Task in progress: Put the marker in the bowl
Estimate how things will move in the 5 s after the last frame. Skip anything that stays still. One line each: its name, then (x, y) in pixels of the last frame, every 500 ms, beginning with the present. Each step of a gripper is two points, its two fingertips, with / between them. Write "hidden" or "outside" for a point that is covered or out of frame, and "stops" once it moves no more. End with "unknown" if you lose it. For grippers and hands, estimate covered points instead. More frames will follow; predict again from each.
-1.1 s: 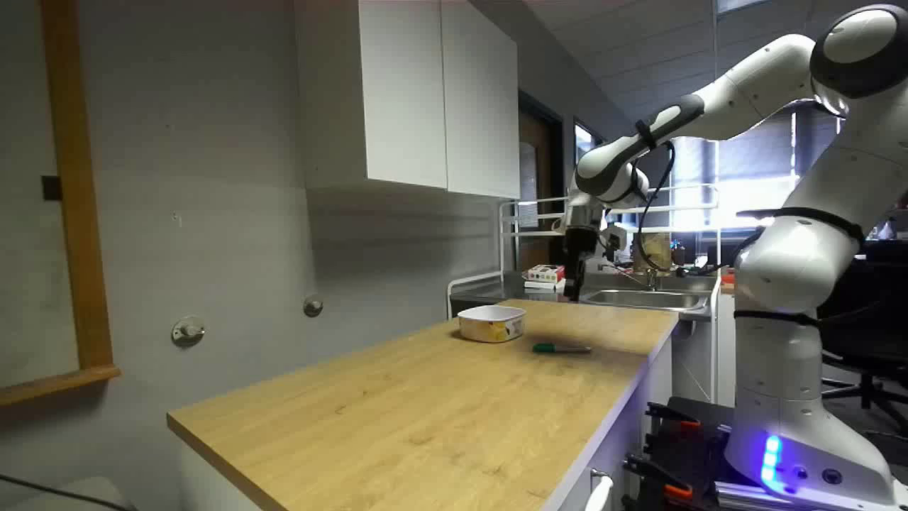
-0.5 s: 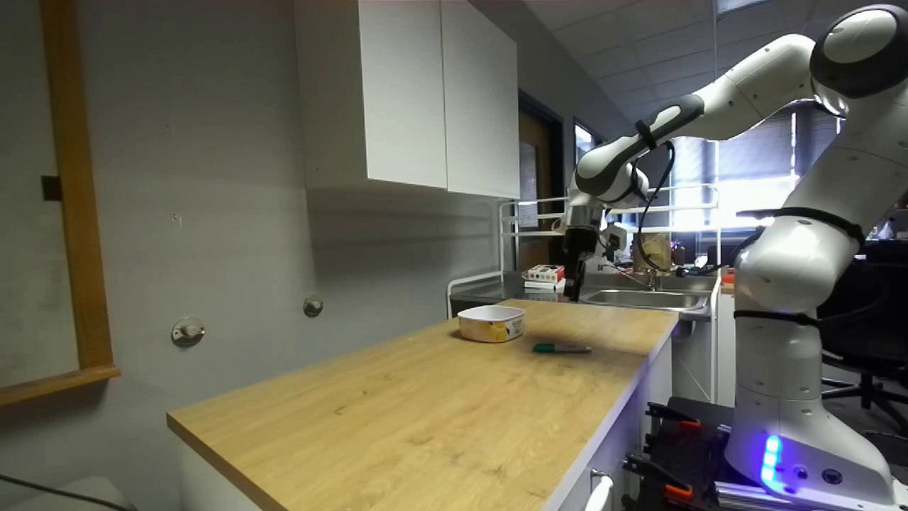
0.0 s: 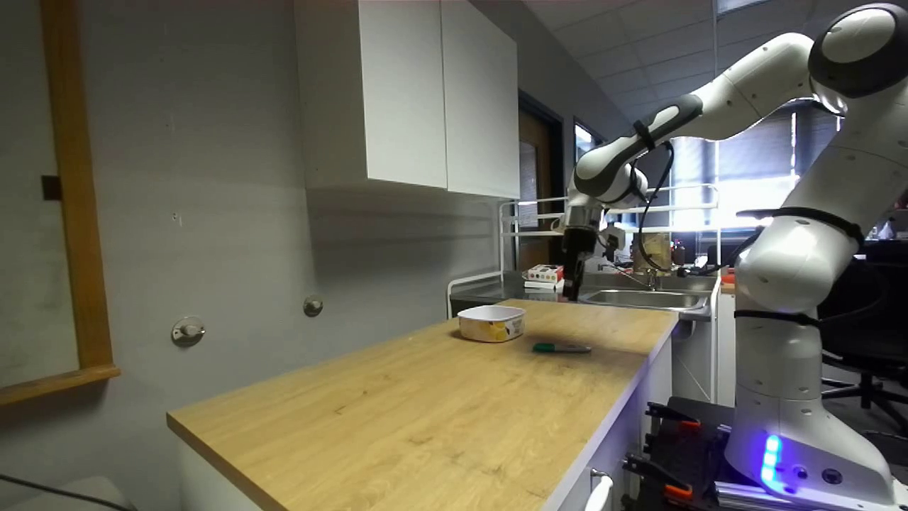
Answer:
green-capped marker: (562, 349) (562, 349) (562, 349) (563, 349) (563, 351) (563, 351) (563, 351) (563, 351) (564, 349) (561, 340) (556, 328)
gripper: (572, 301)/(567, 298) (567, 311)/(560, 313) (577, 332)/(569, 339) (581, 339)/(572, 348) (567, 328)/(562, 338) (564, 323)/(560, 332) (569, 333)/(563, 342) (572, 340)/(565, 350) (568, 345)/(563, 352) (564, 347)/(562, 349) (558, 335)/(556, 337)

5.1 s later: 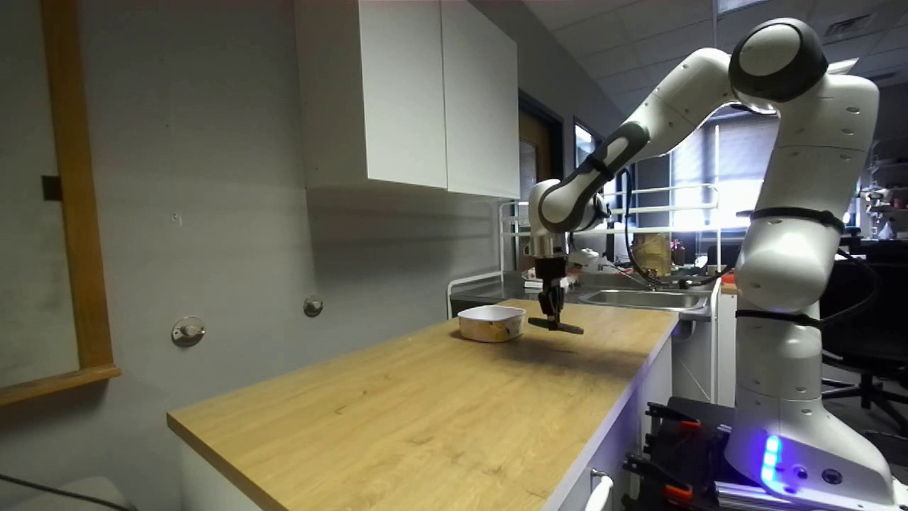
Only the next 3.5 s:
green-capped marker: (555, 325) (525, 285) (481, 261) (457, 271) (467, 279) (479, 288) (482, 302) (484, 315)
gripper: (555, 327)/(553, 328) (525, 288)/(522, 288) (482, 265)/(479, 265) (456, 272)/(453, 272) (466, 276)/(462, 276) (478, 289)/(475, 289) (482, 300)/(478, 300) (488, 311)/(484, 311)

